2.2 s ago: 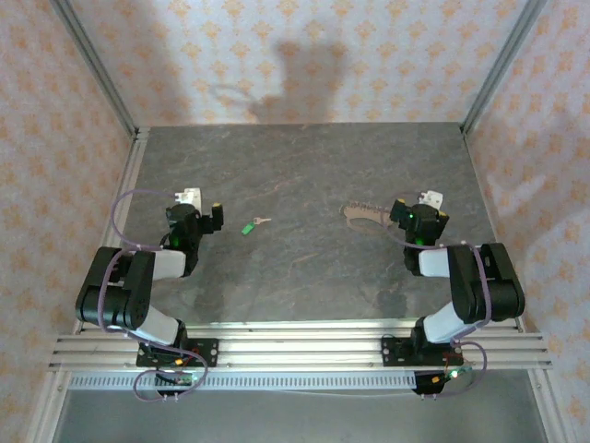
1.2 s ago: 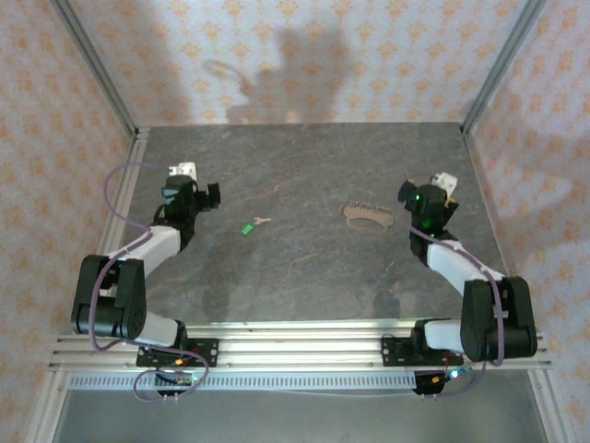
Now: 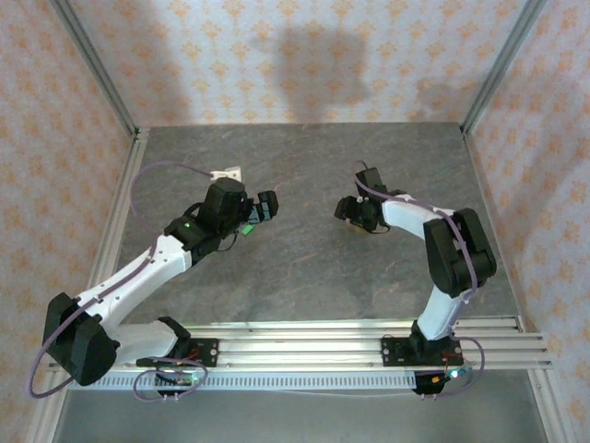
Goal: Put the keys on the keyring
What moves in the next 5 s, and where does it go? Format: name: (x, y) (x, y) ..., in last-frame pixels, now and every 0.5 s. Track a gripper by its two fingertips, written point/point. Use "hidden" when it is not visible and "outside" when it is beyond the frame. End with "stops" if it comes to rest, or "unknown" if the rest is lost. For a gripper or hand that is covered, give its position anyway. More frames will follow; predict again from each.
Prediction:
metal keyring plate with rings: (367, 218) (363, 219) (338, 223) (306, 224) (299, 224) stops
robot's left gripper: (238, 202)/(270, 197) (242, 201)/(274, 196) (242, 198)/(274, 194) (246, 194)/(279, 190) (261, 201)/(294, 200) (265, 200)/(298, 199) (267, 203)/(301, 202) (270, 205)/(304, 205) (270, 205)/(304, 205) (262, 201)/(297, 200) (261, 201)/(296, 200)
robot's right gripper: (340, 214)/(357, 220) (332, 216)/(348, 221) (301, 219)/(318, 222) (268, 217)/(285, 220) (317, 224)/(336, 228) (321, 231)/(340, 234) (323, 231)/(338, 233) (305, 226)/(320, 229) (304, 226)/(319, 228) (320, 228)/(333, 228) (325, 223)/(337, 223)

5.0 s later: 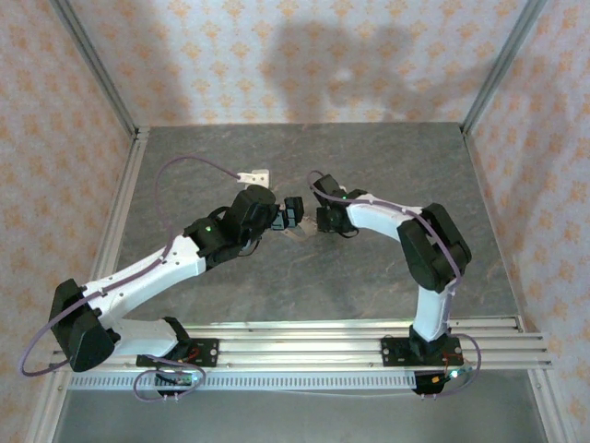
metal keyring plate with rings: (296, 223) (296, 223) (294, 223) (293, 223) (295, 223) (296, 223) (296, 223) (296, 223) (296, 223) (304, 217) (313, 204)
robot's left gripper: (261, 201)/(296, 200) (260, 201)/(295, 200) (258, 202)/(293, 201) (258, 202)/(293, 201) (257, 203)/(292, 202) (257, 204)/(292, 203) (257, 204)/(292, 203) (256, 204)/(291, 203) (256, 204)/(291, 203) (257, 205)/(292, 204) (256, 188)/(291, 188)
robot's right gripper: (325, 224)/(337, 224) (324, 222)/(338, 222) (308, 228)/(326, 228) (315, 226)/(328, 225) (326, 227)/(338, 226) (319, 229)/(330, 231) (319, 230)/(326, 232) (320, 233)/(326, 235) (321, 233)/(325, 234) (328, 224)/(328, 224) (341, 179)/(341, 179)

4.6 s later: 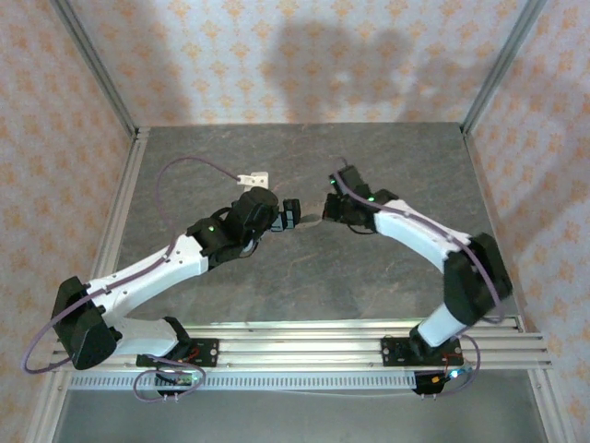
metal keyring plate with rings: (306, 215) (315, 201) (334, 201) (332, 201) (319, 198) (316, 197) (315, 197) (314, 196) (323, 196) stops
robot's left gripper: (257, 203)/(292, 203) (255, 184)/(289, 183) (263, 166)/(295, 168) (291, 165)/(308, 171) (292, 164)/(307, 169) (305, 164)/(313, 169) (312, 165)/(317, 168) (320, 165)/(323, 167) (322, 165)/(322, 165) (322, 169)/(322, 169) (324, 170)/(324, 170)
robot's right gripper: (333, 210)/(333, 210) (339, 177)/(339, 177) (328, 176)/(328, 176) (328, 175)/(328, 175) (325, 177)/(325, 177) (324, 176)/(324, 176) (323, 171)/(323, 171) (323, 168)/(323, 168) (325, 166)/(325, 166) (359, 150)/(367, 154) (368, 159)/(376, 167)

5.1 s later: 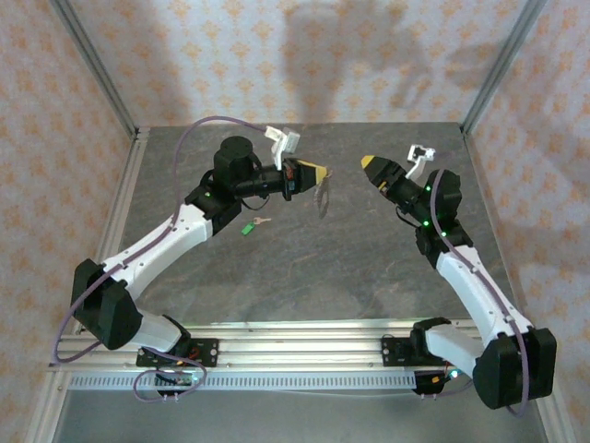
metal keyring plate with rings: (323, 195) (329, 199) (335, 203) (334, 202) (333, 202) (331, 200) (327, 196) (323, 192) (320, 188) stops
robot's left gripper: (324, 170)/(324, 170) (328, 175)/(328, 175) (328, 174)/(328, 174) (328, 173)/(328, 173) (328, 173)/(328, 173) (329, 172)/(329, 172) (298, 159)/(306, 157) (293, 168)/(305, 160) (310, 164)/(318, 160) (314, 163)/(320, 161) (315, 165)/(320, 163)
robot's right gripper: (364, 159)/(371, 166) (341, 163)/(343, 165) (336, 169)/(337, 170) (332, 173)/(332, 173) (334, 175)/(335, 175) (336, 174)/(336, 174) (343, 169)/(343, 169) (349, 164)/(349, 164) (333, 168)/(333, 168) (328, 168)/(328, 168) (328, 168)/(328, 168)

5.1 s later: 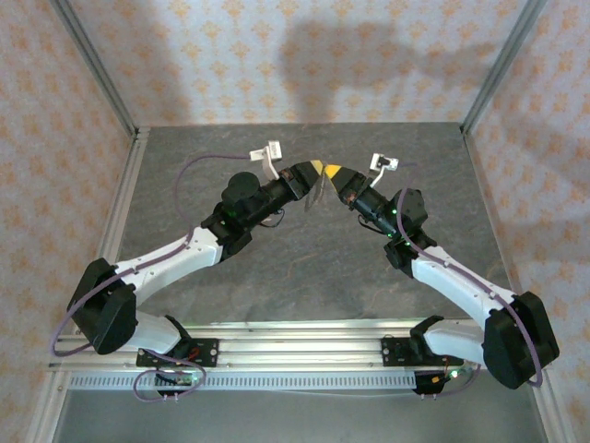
metal keyring plate with rings: (316, 189) (317, 189) (322, 193) (326, 197) (262, 186) (235, 176) (203, 176) (202, 167) (204, 168) (223, 175) (242, 183)
key with green tag: (254, 224) (254, 224) (254, 224) hidden (254, 224) (254, 224) (254, 224) (254, 224) (254, 225) (282, 233) (310, 241)
robot's left gripper: (316, 165)/(320, 163) (319, 165)/(321, 164) (320, 164)/(320, 164) (315, 173)/(315, 173) (256, 161)/(256, 161) (221, 152)/(221, 152) (186, 145)/(186, 145) (186, 145)/(186, 145) (186, 145)/(186, 145) (192, 147)/(192, 147) (232, 154)/(232, 154)
robot's right gripper: (328, 168)/(328, 168) (328, 168)/(328, 168) (328, 167)/(328, 167) (338, 170)/(341, 174) (331, 202)/(341, 209) (277, 218)/(289, 219) (258, 225)/(269, 222) (249, 220)/(259, 217) (248, 220)/(251, 218) (276, 231)/(276, 231) (336, 242)/(340, 241)

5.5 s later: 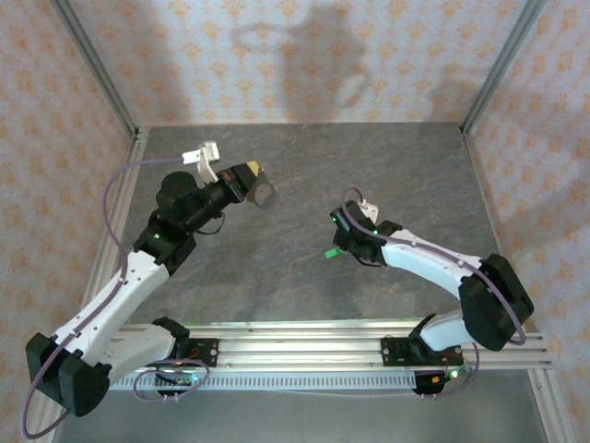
metal keyring plate with rings: (261, 190) (274, 198) (283, 202) (289, 202) (298, 203) (296, 206) (291, 206) (292, 205) (297, 204) stops
robot's left gripper: (255, 165)/(255, 165) (272, 175)/(272, 175) (280, 178)/(280, 178) (281, 179)/(281, 179) (284, 180)/(284, 180) stops
robot's right gripper: (343, 234)/(356, 239) (343, 245)/(354, 251) (343, 246)/(352, 250) (334, 234)/(345, 235) (330, 242)/(340, 240) (332, 240)/(341, 239) (335, 249)/(340, 248) (334, 242)/(344, 241) (334, 238)/(344, 237) (337, 245)/(343, 245) (340, 248)/(342, 248)

